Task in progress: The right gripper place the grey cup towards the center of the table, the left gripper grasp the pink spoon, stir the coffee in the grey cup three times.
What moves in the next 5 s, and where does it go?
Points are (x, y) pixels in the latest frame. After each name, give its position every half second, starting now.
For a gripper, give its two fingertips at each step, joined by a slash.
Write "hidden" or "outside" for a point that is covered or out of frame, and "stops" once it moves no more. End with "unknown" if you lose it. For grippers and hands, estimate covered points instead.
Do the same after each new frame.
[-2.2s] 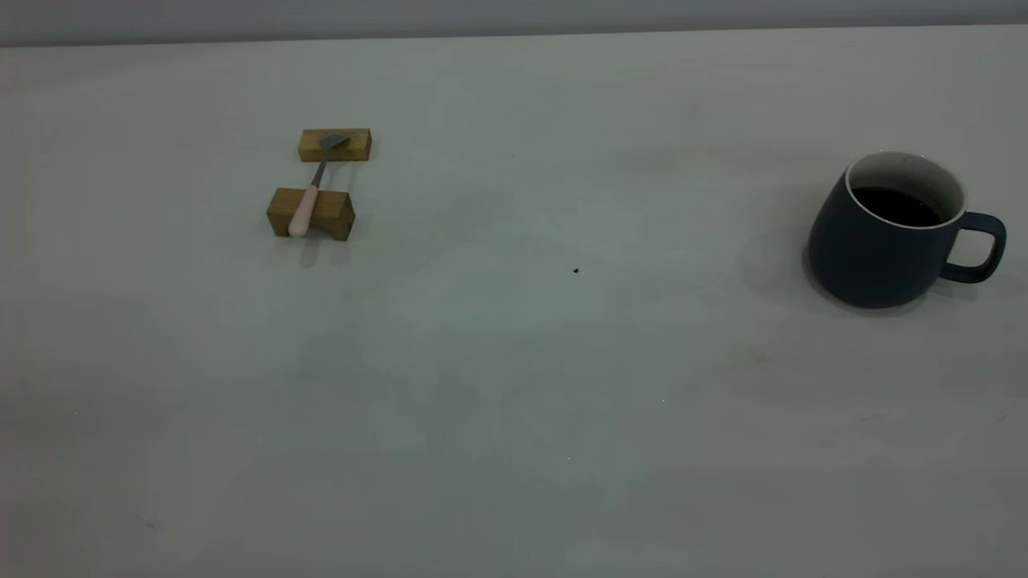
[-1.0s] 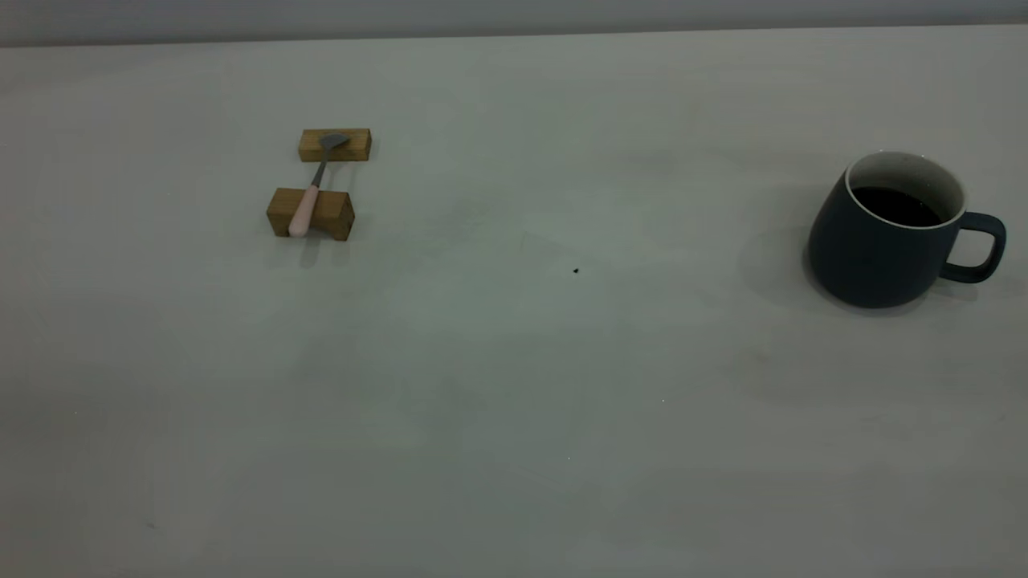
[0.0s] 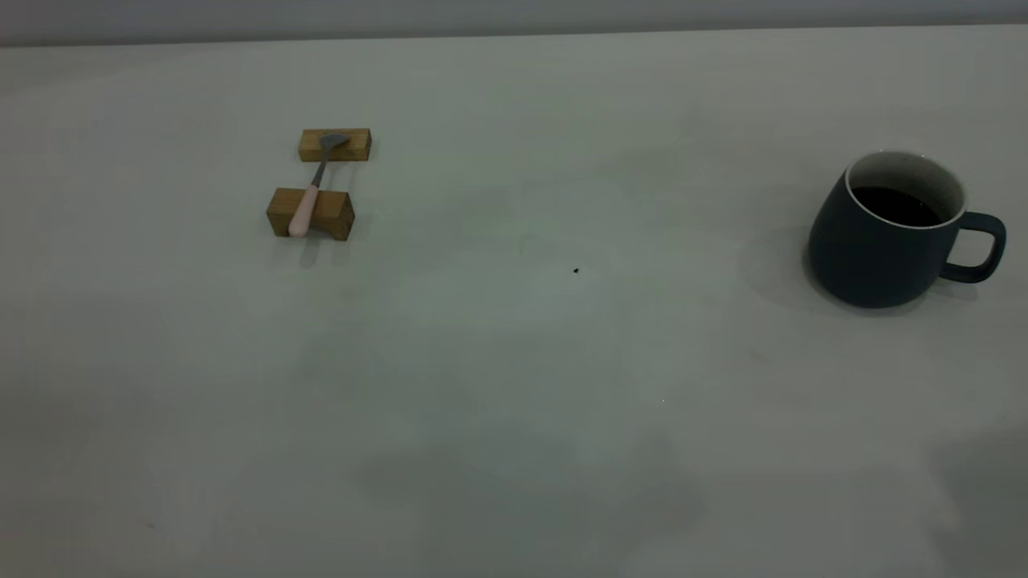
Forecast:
grey cup of coffee: (895, 230) (895, 230) (895, 230) (895, 230) (895, 230) (889, 229) (834, 227) (754, 226) (706, 222) (691, 220) (691, 220)
robot's right gripper: outside outside (975, 219)/(1014, 157) (964, 274)/(993, 210) (950, 269)/(976, 208) (954, 275)/(969, 238) (912, 262)/(919, 245) (813, 259)/(821, 242) (755, 252)/(766, 235) (740, 256)/(763, 230) (778, 132)/(839, 76)

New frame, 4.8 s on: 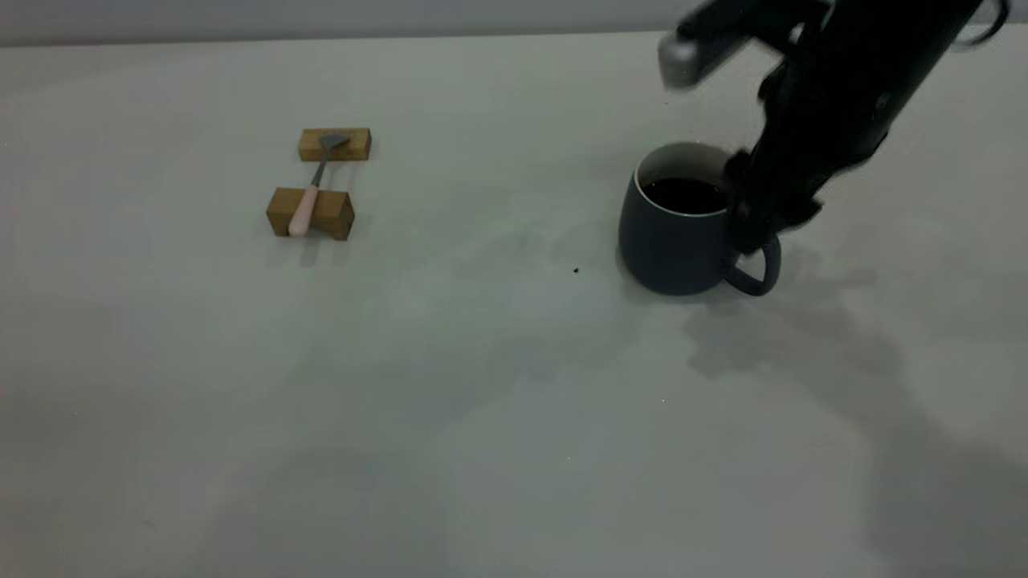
robot's left gripper: outside outside outside outside outside outside outside outside outside outside (16, 75)/(113, 61)
robot's right gripper: (740, 244)/(787, 191) outside outside outside outside outside outside stops

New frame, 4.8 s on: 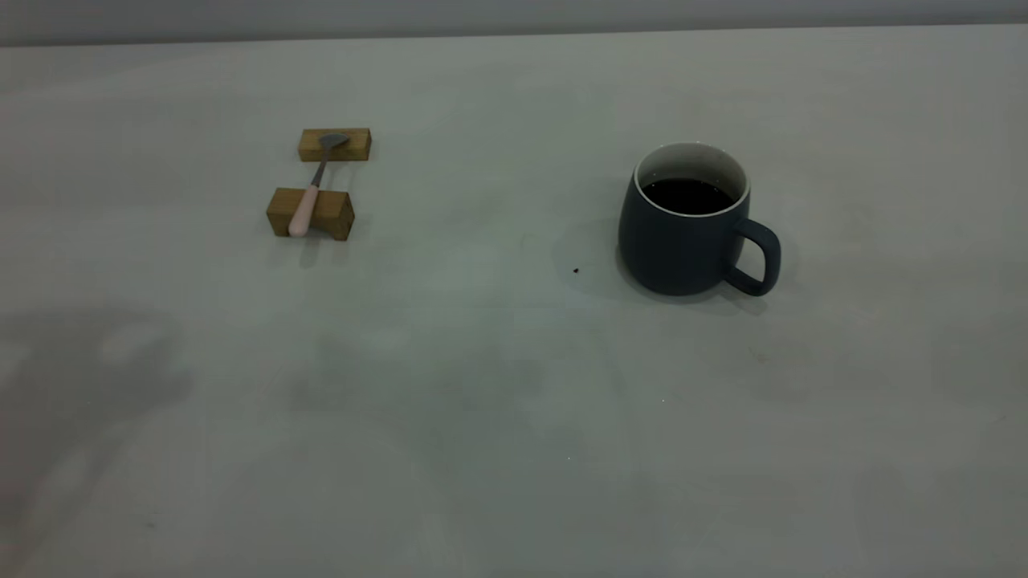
pink-handled spoon: (315, 188) (315, 188) (315, 188) (317, 170) (320, 151) (390, 105) (548, 22) (622, 62) (696, 101) (710, 137) (705, 148)
robot's left gripper: outside (146, 131)/(231, 123) (243, 205)/(315, 200) (269, 237)/(334, 233) (296, 229)/(315, 228) (382, 104)/(402, 89) outside outside (781, 61)/(781, 42) (764, 95)/(763, 77) (761, 107)/(760, 88)

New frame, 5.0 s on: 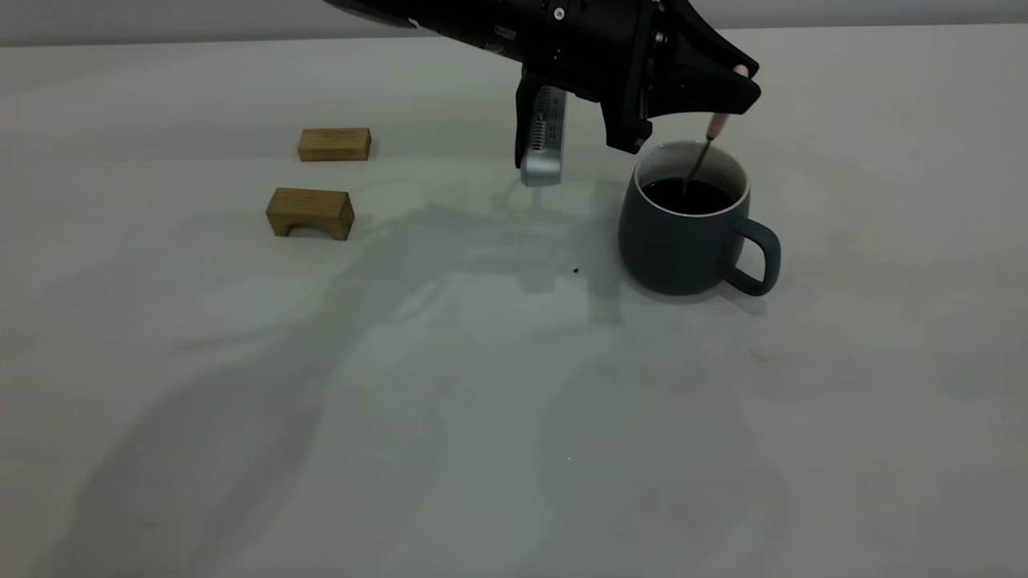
pink-handled spoon: (705, 148) (712, 163) (723, 136) (693, 172) (706, 178) (679, 164) (707, 181) (673, 169) (677, 186) (689, 209) (699, 223)
robot's left gripper: (761, 107)/(760, 88) (760, 125)/(759, 109) (777, 95)/(777, 77) (744, 144)/(744, 129) (756, 139)/(757, 125) (729, 133)/(733, 116) (745, 151)/(752, 134) (709, 131)/(713, 114) (722, 142)/(730, 117) (657, 222)/(697, 169) outside

